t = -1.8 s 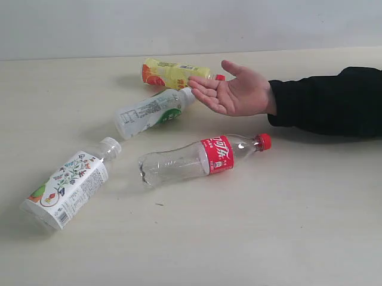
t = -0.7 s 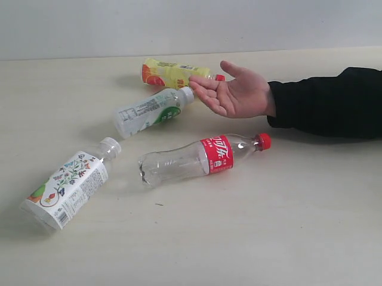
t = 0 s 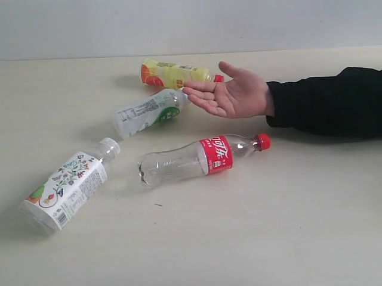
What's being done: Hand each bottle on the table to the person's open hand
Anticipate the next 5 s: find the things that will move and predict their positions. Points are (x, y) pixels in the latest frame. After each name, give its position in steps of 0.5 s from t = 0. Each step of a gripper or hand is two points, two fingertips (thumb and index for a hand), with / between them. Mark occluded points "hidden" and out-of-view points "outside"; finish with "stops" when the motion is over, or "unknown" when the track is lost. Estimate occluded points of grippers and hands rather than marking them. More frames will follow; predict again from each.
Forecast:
floral-label clear bottle: (70, 186) (70, 186) (70, 186) (70, 186) (70, 186) (70, 186) (58, 200) (115, 100) (211, 77) (239, 70) (229, 78)
person's hand: (220, 64)/(184, 84) (220, 65)/(185, 84) (220, 66)/(186, 84) (220, 66)/(186, 83) (219, 67)/(186, 84) (220, 66)/(186, 83) (219, 67)/(186, 85) (221, 64)/(188, 82) (222, 67)/(189, 82) (224, 68)/(190, 81) (229, 70)/(189, 86)
robot's left gripper: outside outside (38, 120)/(71, 136) (51, 138)/(84, 159) (54, 155)/(92, 181) (57, 172)/(95, 196) (50, 193)/(75, 208) (94, 100)/(132, 109) (223, 70)/(263, 63) (227, 73)/(262, 60) (220, 88)/(251, 74)

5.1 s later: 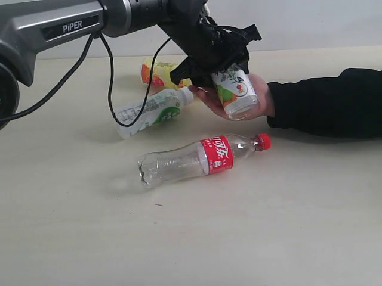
floral-label clear bottle: (227, 80) (229, 77) (231, 74) (232, 71) hidden hidden hidden hidden hidden hidden hidden
clear cola bottle with red label: (201, 159) (201, 159) (201, 159) (201, 159) (201, 159) (201, 159) (201, 159) (201, 159) (201, 159) (213, 152) (226, 144)
person's hand: (230, 70)/(189, 87) (233, 68)/(192, 81) (235, 67)/(195, 74) (237, 66)/(197, 70) outside outside outside outside (244, 45)/(218, 51) (241, 57)/(214, 65) (238, 70)/(209, 79)
robot's left gripper: (220, 87)/(250, 73) (214, 90)/(257, 70) (212, 67)/(261, 54) (195, 49)/(245, 58) (220, 82)/(259, 112) (215, 97)/(249, 132) (204, 109)/(224, 150) (196, 123)/(212, 164) (193, 135)/(208, 175) (184, 145)/(198, 184) (183, 157)/(192, 181)

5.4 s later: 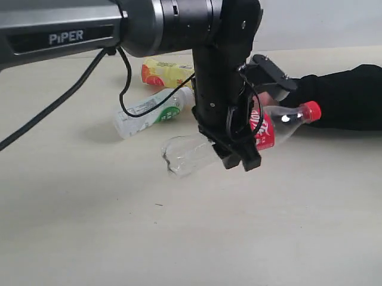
clear cola bottle with red label: (237, 138) (252, 80) (253, 64) (244, 74) (239, 84) (238, 91) (250, 90) (300, 92) hidden hidden hidden
person's hand: (236, 80)/(206, 91) (235, 75)/(203, 85) (235, 72)/(202, 84) (236, 72)/(202, 85) (237, 71)/(204, 88) (239, 71)/(206, 90) (248, 66)/(218, 88) (278, 54)/(267, 84) outside outside outside
robot's left gripper: (215, 140)/(231, 167) (244, 72)/(279, 86) (251, 74)/(286, 65) (248, 91)/(277, 77) (230, 106)/(257, 92) (226, 108)/(265, 88) (222, 93)/(267, 84) (217, 41)/(262, 41) outside (176, 22)/(195, 31) (180, 31)/(180, 31)

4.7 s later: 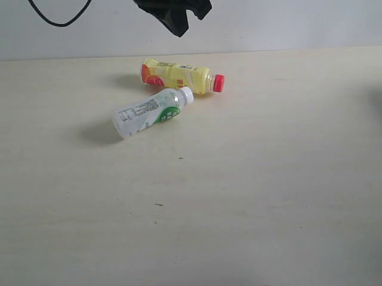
white bottle with green label: (152, 112) (152, 112) (152, 112) (152, 112) (152, 112) (152, 112) (151, 113) (156, 114) (181, 98) (207, 82) (232, 86)
person's hand: outside outside (375, 108)/(352, 128) (300, 100)/(272, 117) (224, 96)/(191, 110) (222, 103)/(190, 118) (223, 103)/(191, 120) (224, 104)/(191, 121) (224, 104)/(192, 121) (225, 104)/(193, 120) (227, 99)/(193, 111)
robot's left gripper: (182, 32)/(182, 32) (179, 31)/(180, 31) (170, 53)/(170, 54) (159, 74)/(160, 75) (126, 74)/(158, 97) (134, 95)/(161, 120) (140, 105)/(163, 128) (140, 113)/(156, 130) (153, 99)/(176, 111) (193, 80)/(222, 91) (218, 98)/(256, 92)

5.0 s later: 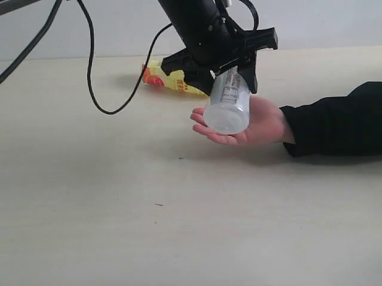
white bottle with green label: (232, 86) (245, 95) (242, 108) (239, 116) hidden hidden hidden hidden hidden hidden hidden
robot's left gripper: (218, 98)/(256, 92) (232, 108)/(270, 101) (231, 120)/(266, 115) (224, 121)/(274, 117) (202, 86)/(250, 89) (167, 45)/(200, 71) (158, 20)/(171, 61) (154, 24)/(163, 63) (153, 28)/(162, 66) (156, 34)/(165, 71) (161, 37)/(167, 74)

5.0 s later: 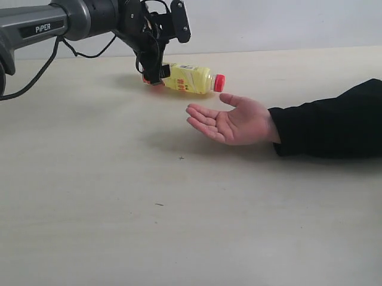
yellow bottle with red cap: (180, 77) (180, 77) (180, 77) (180, 77) (180, 77) (181, 77) (182, 76) (183, 76) (186, 71) (187, 67) (182, 64)
robot's left gripper: (161, 37)/(167, 74) (156, 38)/(162, 78) (155, 53)/(164, 93) (157, 48)/(166, 88) (157, 48)/(166, 88) (157, 48)/(166, 88) (159, 46)/(166, 87) (168, 47)/(172, 88) (173, 58)/(174, 81) (173, 57)/(174, 81) (165, 51)/(170, 75)

